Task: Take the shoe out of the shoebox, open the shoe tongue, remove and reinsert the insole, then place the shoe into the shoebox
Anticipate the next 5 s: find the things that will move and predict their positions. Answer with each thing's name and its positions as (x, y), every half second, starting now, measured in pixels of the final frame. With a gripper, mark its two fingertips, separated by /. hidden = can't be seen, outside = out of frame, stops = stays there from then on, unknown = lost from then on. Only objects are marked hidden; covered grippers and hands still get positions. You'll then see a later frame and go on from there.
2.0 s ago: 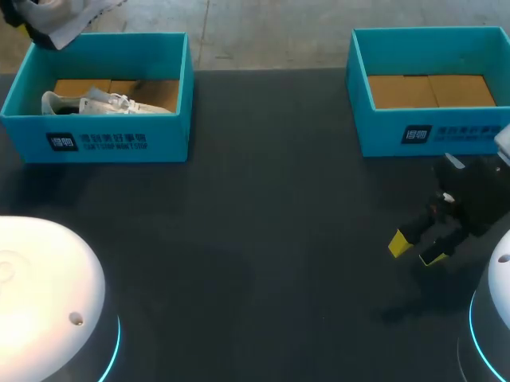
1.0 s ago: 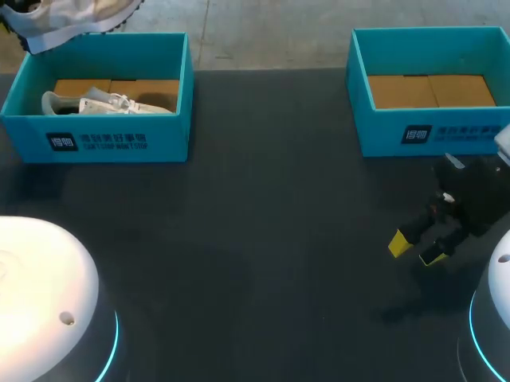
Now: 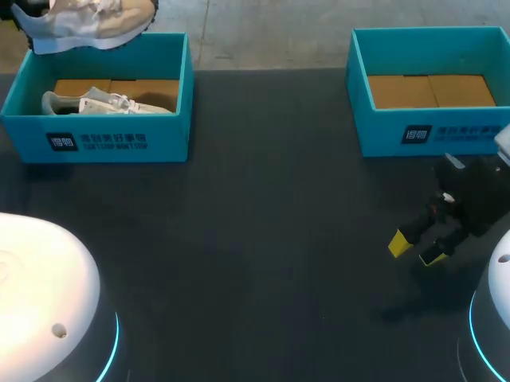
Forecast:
beige and grey sneaker: (84, 14) (92, 30) (92, 49) (93, 55) (95, 51) (98, 48) (102, 51) (108, 56) (113, 62) (115, 66) (117, 71)
robot's left gripper: (26, 26)/(18, 26) (33, 38)/(25, 39) (33, 57)/(26, 56) (33, 54)/(26, 54) (35, 50)/(28, 49) (41, 50)/(33, 50) (47, 51)/(40, 50) (55, 57)/(48, 57) (58, 64)/(51, 64) (60, 67)/(53, 66) (63, 72)/(57, 72)

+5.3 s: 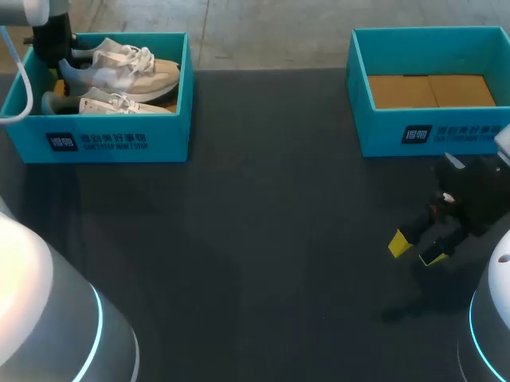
robot's left gripper: (66, 75)/(59, 75) (69, 80)/(63, 79) (70, 82)/(63, 82) (76, 82)/(54, 81) (79, 73)/(51, 74) (80, 57)/(49, 60) (72, 44)/(40, 48) (67, 48)/(33, 52) (55, 62)/(17, 65) (55, 66)/(16, 69) (60, 83)/(22, 84)

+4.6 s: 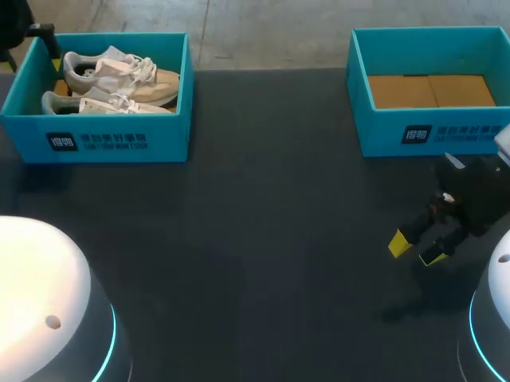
white and black sneaker: (105, 113) (105, 113) (105, 113) (105, 113) (105, 113) (106, 113) (107, 113) (107, 113) (106, 114) (107, 111) (104, 101)
robot's left gripper: (55, 67)/(16, 70) (61, 86)/(24, 87) (65, 97)/(27, 98) (66, 102)/(29, 104) (71, 106)/(39, 108) (69, 114)/(39, 116) (64, 119)/(44, 119) (66, 123)/(44, 124) (57, 125)/(49, 125) (57, 117)/(51, 118) (52, 100)/(46, 101)

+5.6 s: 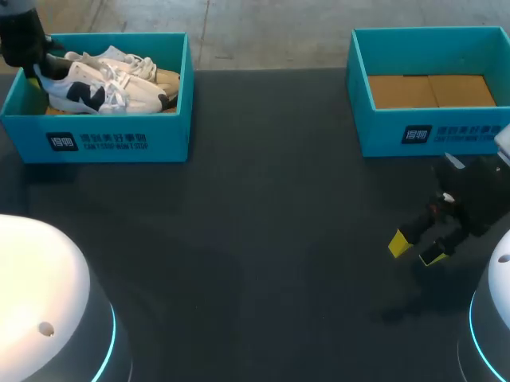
white and black sneaker: (101, 88) (94, 79) (93, 76) (94, 72) (93, 67) (89, 63) (84, 60) (78, 67) (77, 95) (88, 124) (91, 130)
robot's left gripper: (46, 84)/(41, 85) (38, 72)/(34, 72) (36, 68)/(31, 69) (36, 68)/(32, 69) (34, 60)/(30, 61) (24, 53)/(20, 54) (19, 56)/(15, 57) (6, 63)/(1, 64) (2, 94)/outside (17, 120)/(13, 122) (17, 122)/(13, 123)

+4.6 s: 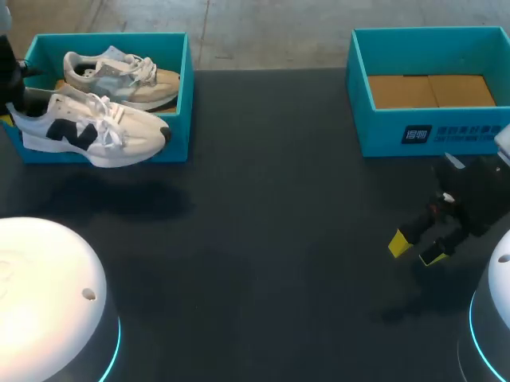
white and black sneaker: (90, 129) (92, 131) (117, 161) (146, 213) (179, 245) (204, 258) (223, 275) (226, 281) (231, 277) (246, 275) (261, 278)
robot's left gripper: (18, 121)/(13, 122) (18, 123)/(14, 124) (48, 147)/(43, 148) (78, 187)/(73, 188) (108, 214)/(103, 214) (133, 228)/(128, 228) (152, 244)/(147, 244) (154, 250)/(149, 250) (157, 250)/(152, 251) (172, 250)/(167, 251) (190, 254)/(185, 255)

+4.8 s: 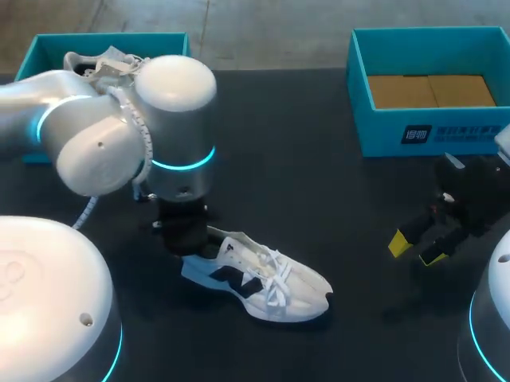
white and black sneaker: (256, 278) (269, 279) stops
robot's left gripper: (182, 252)/(178, 252) (196, 253)/(191, 254) (197, 253)/(193, 253) (197, 254)/(193, 255) (211, 251)/(183, 255) (215, 236)/(171, 245) (193, 205)/(149, 225) (148, 184)/(109, 213) (120, 188)/(88, 222) (117, 190)/(88, 226) (109, 201)/(87, 236)

